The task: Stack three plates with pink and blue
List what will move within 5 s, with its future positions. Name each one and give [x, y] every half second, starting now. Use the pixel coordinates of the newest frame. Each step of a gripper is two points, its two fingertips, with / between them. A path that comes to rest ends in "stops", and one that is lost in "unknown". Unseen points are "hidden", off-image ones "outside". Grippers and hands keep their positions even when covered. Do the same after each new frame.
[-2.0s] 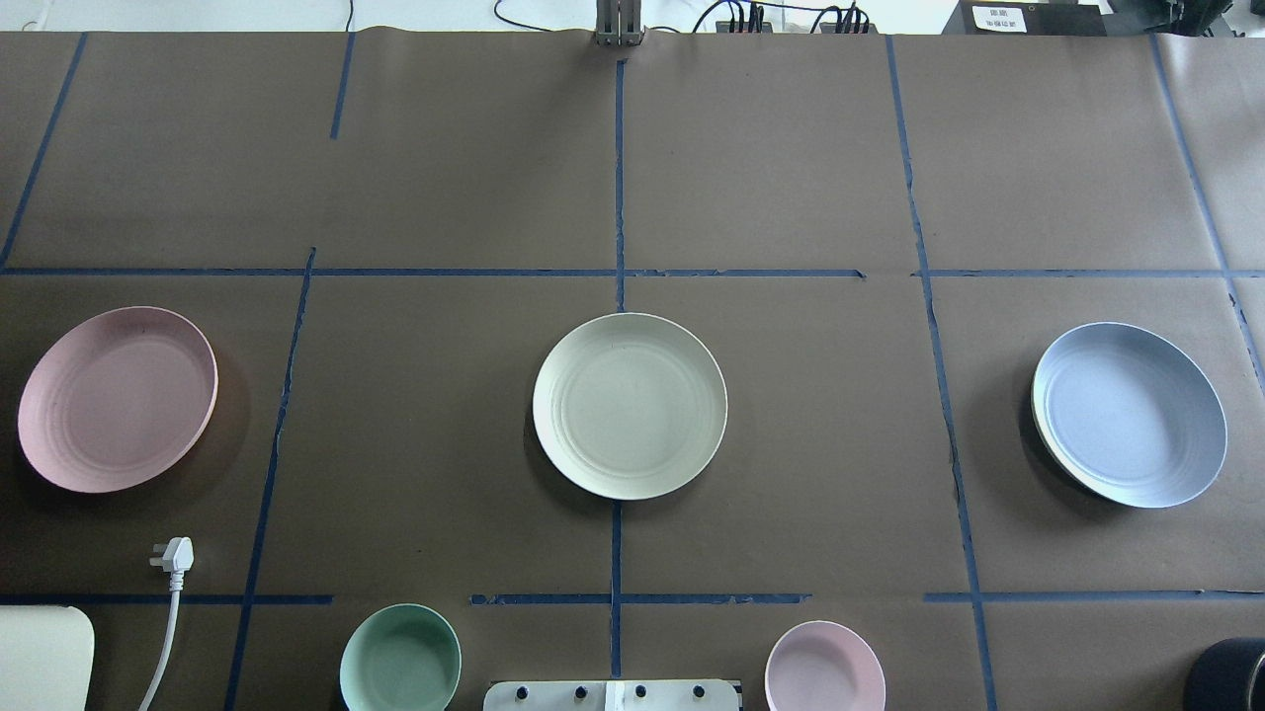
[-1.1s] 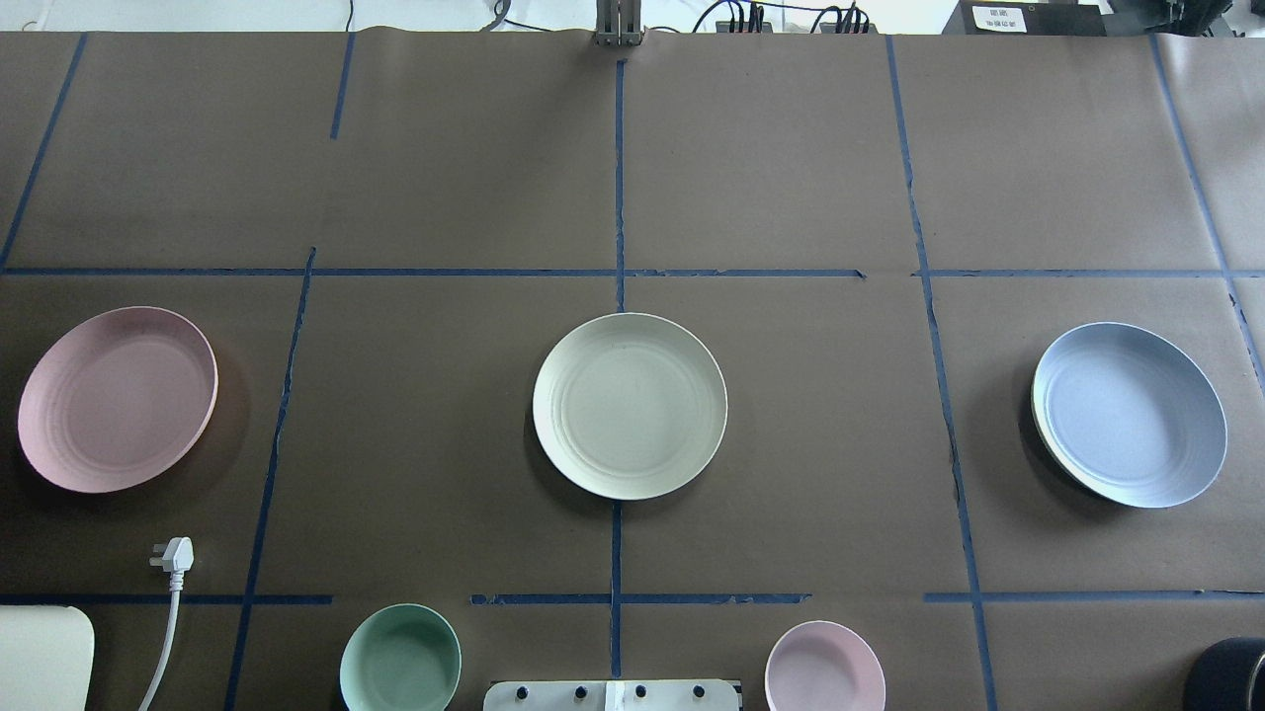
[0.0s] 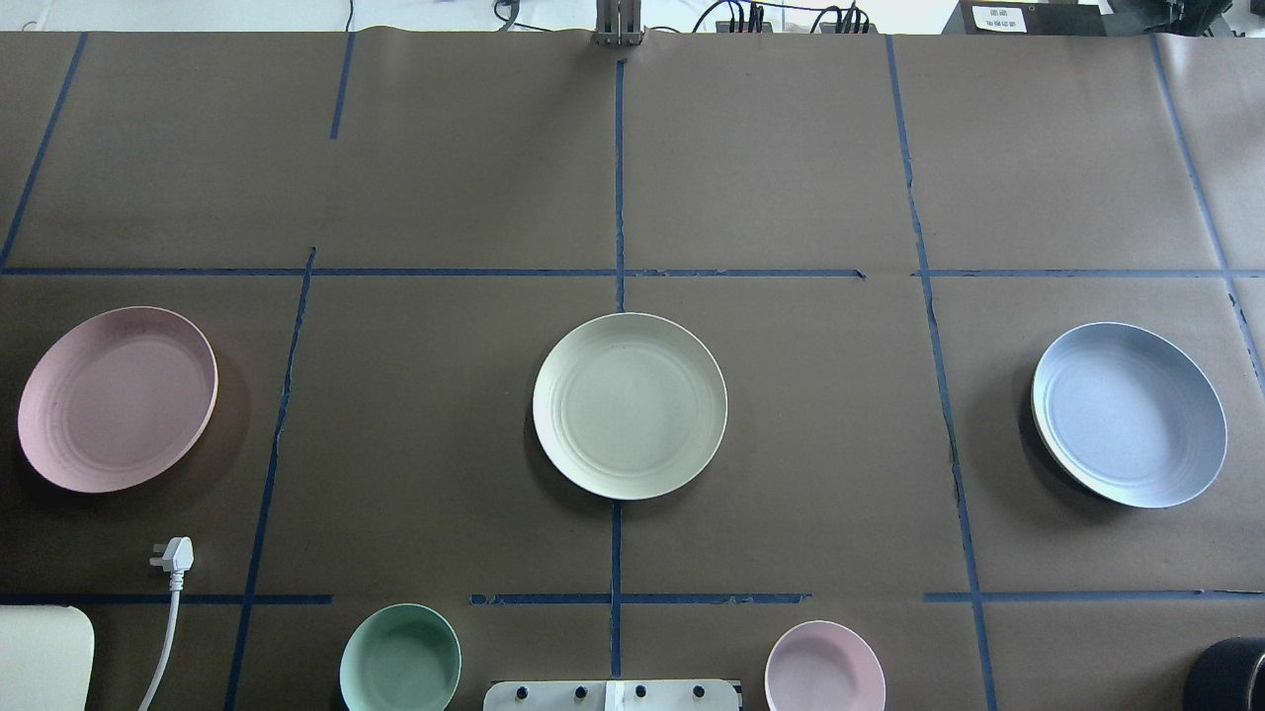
pink plate: [117, 399] [117, 399] [117, 399] [137, 390] [244, 349] [413, 344] [581, 403] [617, 408] [636, 408] stops
robot's left gripper: outside outside outside/[47, 388] [40, 390]/[55, 390] [153, 334]/[156, 334] [329, 328]/[332, 328] [484, 403]/[487, 403] [529, 408]/[532, 408] [546, 405]/[555, 405] [508, 370]/[568, 364] [435, 344]/[502, 334]
robot's right gripper: outside outside outside outside outside outside outside outside outside outside [1218, 371]/outside

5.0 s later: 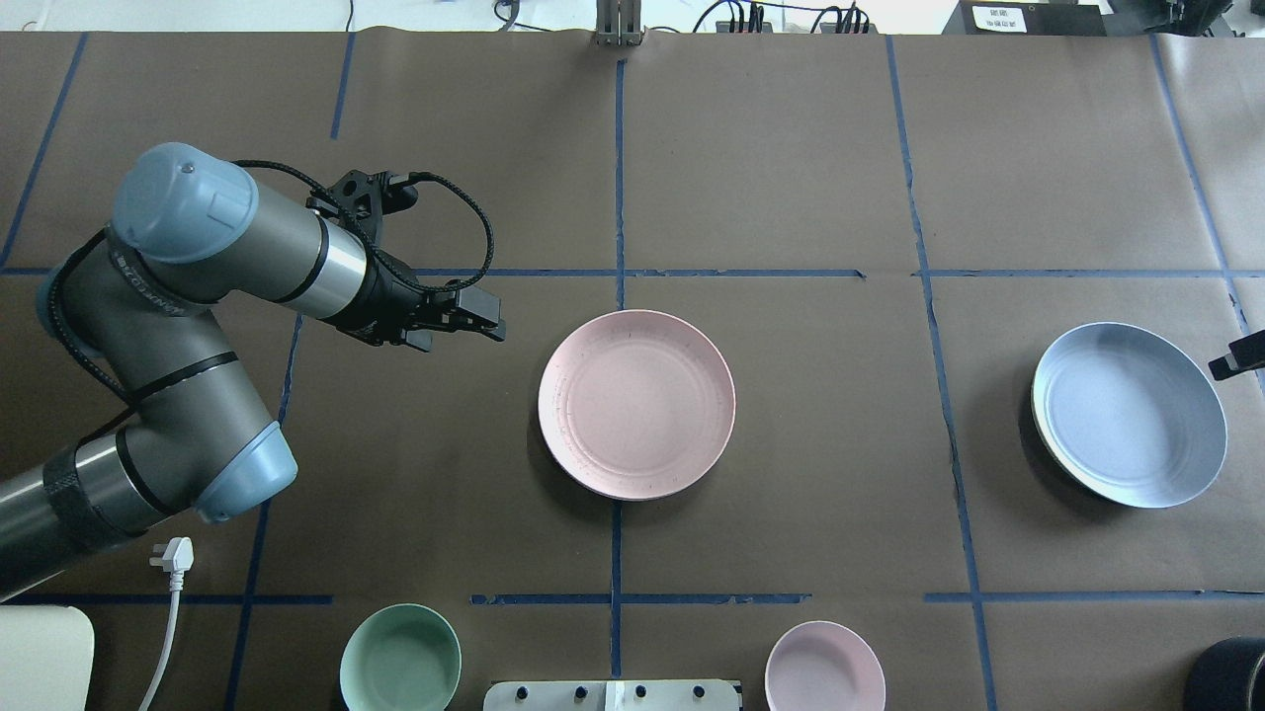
blue plate: [1129, 415] [1129, 415] [1125, 413] [1003, 358] [754, 312] [643, 361] [638, 397] stops
robot's left gripper: [434, 344]/[501, 334] [429, 345]/[496, 335] [429, 344]/[497, 333] [427, 341]/[495, 331] [414, 338]/[482, 327] [403, 329]/[471, 318] [403, 328]/[470, 316] [347, 298]/[414, 282] [130, 226]/[191, 218] outside/[1, 185] outside
robot's right gripper: [1212, 374]/outside [1172, 395]/[1230, 397] [1177, 401]/[1210, 403] [1096, 355]/[1098, 356] [838, 343]/[841, 344] [732, 394]/[735, 395] [715, 406]/[730, 414] [816, 365]/[871, 403] [1073, 299]/[1132, 329] [1225, 283]/outside outside

